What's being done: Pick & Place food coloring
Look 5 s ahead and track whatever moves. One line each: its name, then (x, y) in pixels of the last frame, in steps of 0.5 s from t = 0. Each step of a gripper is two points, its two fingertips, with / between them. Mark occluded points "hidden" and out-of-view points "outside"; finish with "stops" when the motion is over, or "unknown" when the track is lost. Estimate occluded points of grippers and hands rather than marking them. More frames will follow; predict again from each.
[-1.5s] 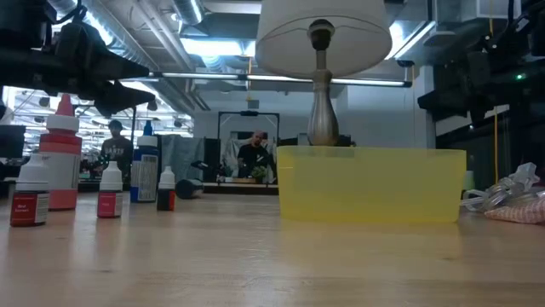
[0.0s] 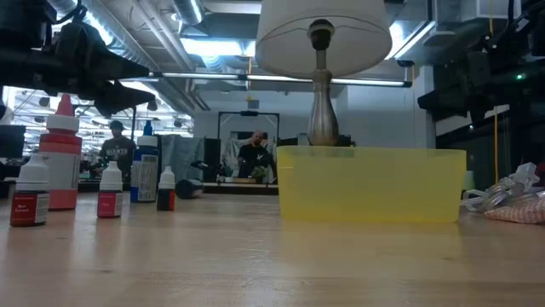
robot's right gripper: (421, 105)/(423, 109) (421, 105)/(423, 109) (421, 105)/(423, 109) (421, 105)/(423, 109) (422, 93)/(423, 100) (422, 25)/(422, 34) outside/(426, 9) outside/(445, 28) (489, 22)/(491, 54) (524, 37)/(515, 67) (473, 72)/(474, 91)

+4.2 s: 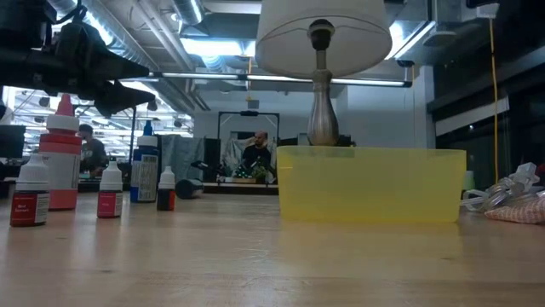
robot's right gripper: (512, 29)/(509, 61) (508, 44)/(500, 72) (450, 85)/(459, 98) (429, 116)/(448, 128) (415, 148)/(432, 156) (415, 168)/(423, 172) (416, 179)/(418, 181) (412, 178)/(408, 179) (413, 188)/(408, 187) (413, 194)/(408, 192) (411, 194)/(410, 193)

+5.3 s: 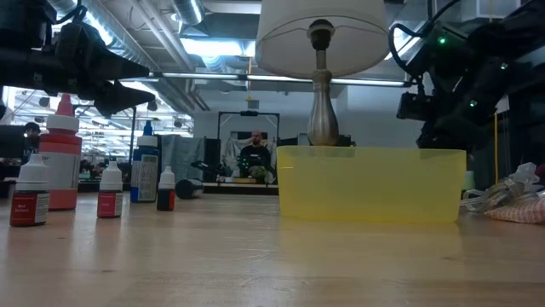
blue food coloring bottle: hidden hidden (427, 93) (427, 94) (418, 127) (414, 159) (418, 185) (422, 196) stops
yellow plastic bin: (371, 184) (371, 184) (371, 184) (371, 184) (371, 184) (371, 184) (377, 185) (386, 185) stops
robot's right gripper: (412, 192)/(412, 192) (415, 135)/(414, 136) (431, 86)/(428, 89) (425, 85)/(423, 89) (419, 125)/(418, 127) (411, 160)/(411, 160) (409, 184)/(408, 182) (413, 189)/(410, 188) (419, 140)/(416, 144) (472, 120)/(487, 126) outside

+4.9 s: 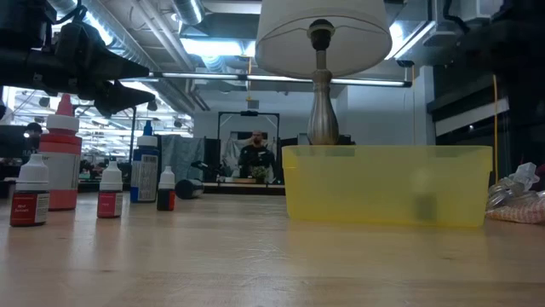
white-labelled food coloring bottle: hidden hidden hidden hidden hidden (511, 77) (466, 93) (454, 134) (456, 174) (459, 193) (461, 199)
robot's right gripper: (540, 133)/outside outside outside outside outside (531, 78)/(529, 82) (466, 87)/(462, 91) (453, 135)/(448, 137) (455, 169)/(449, 169) (459, 188)/(451, 187) (445, 155)/(433, 156)

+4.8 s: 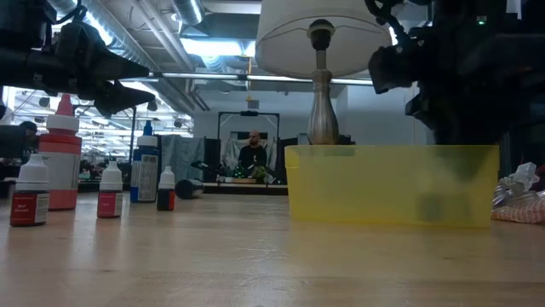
purple food coloring bottle: hidden hidden hidden hidden hidden hidden hidden hidden hidden (499, 49) (446, 104)
robot's right gripper: (461, 184)/(448, 183) (457, 90)/(442, 101) outside outside outside outside outside outside outside (471, 57)/(458, 62) (389, 116)/(382, 118)

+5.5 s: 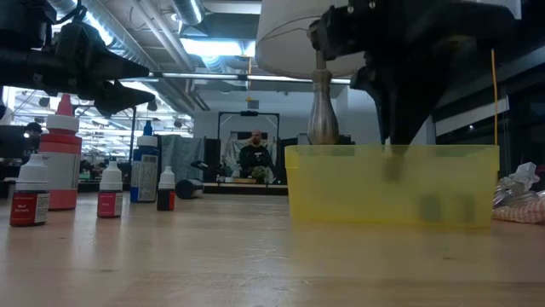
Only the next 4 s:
purple food coloring bottle: (393, 159) (394, 171) (395, 183) (397, 195) stops
robot's right gripper: (393, 157)/(387, 157) (400, 177)/(393, 176) (404, 178)/(394, 177) (401, 178)/(392, 176) (398, 141)/(391, 142) (497, 56)/(479, 81) outside outside outside

